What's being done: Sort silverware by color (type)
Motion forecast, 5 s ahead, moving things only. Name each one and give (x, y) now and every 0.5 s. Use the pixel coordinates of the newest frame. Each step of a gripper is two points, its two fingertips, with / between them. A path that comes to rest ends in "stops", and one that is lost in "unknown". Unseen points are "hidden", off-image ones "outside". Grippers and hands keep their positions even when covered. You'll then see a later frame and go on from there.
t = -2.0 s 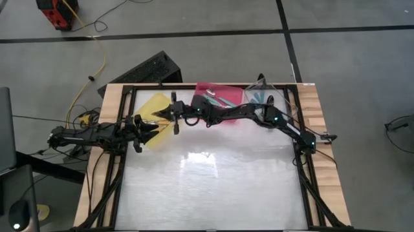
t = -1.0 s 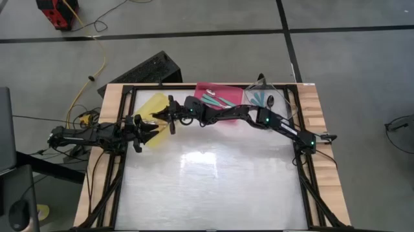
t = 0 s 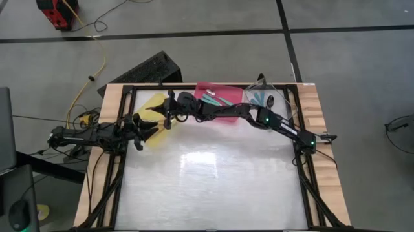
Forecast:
robot's left gripper: (158, 124)/(159, 129) (157, 123)/(158, 127) (157, 122)/(158, 127) (157, 122)/(158, 126) (157, 122)/(158, 126) (157, 122)/(158, 126) (156, 120)/(156, 125) (153, 118)/(153, 123) (153, 118)/(153, 123) (153, 117)/(153, 122) (151, 114)/(151, 118)
robot's right gripper: (152, 109)/(152, 108) (152, 111)/(152, 111) (153, 112)/(153, 112) (154, 111)/(154, 111) (155, 110)/(156, 108) (155, 113)/(156, 106) (160, 107)/(161, 98) (206, 81)/(208, 71) (257, 109)/(258, 99) (256, 124)/(257, 115) (252, 125)/(254, 116)

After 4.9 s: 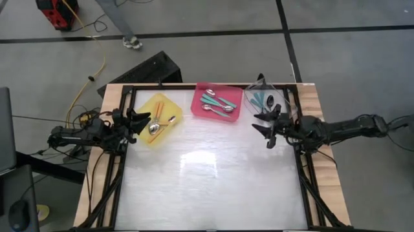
robot's left gripper: (151, 114)/(151, 119) (148, 113)/(147, 117) (151, 115)/(152, 119) (152, 117)/(153, 121) (153, 116)/(154, 120) (156, 119)/(157, 123) (157, 119)/(158, 123) (157, 119)/(158, 123) (159, 122)/(160, 127) (160, 126)/(161, 131) (160, 127)/(161, 132)
robot's right gripper: (251, 124)/(253, 116) (265, 118)/(267, 109) (270, 121)/(271, 113) (267, 124)/(269, 116) (264, 126)/(265, 118) (262, 128)/(263, 120) (259, 130)/(261, 122) stops

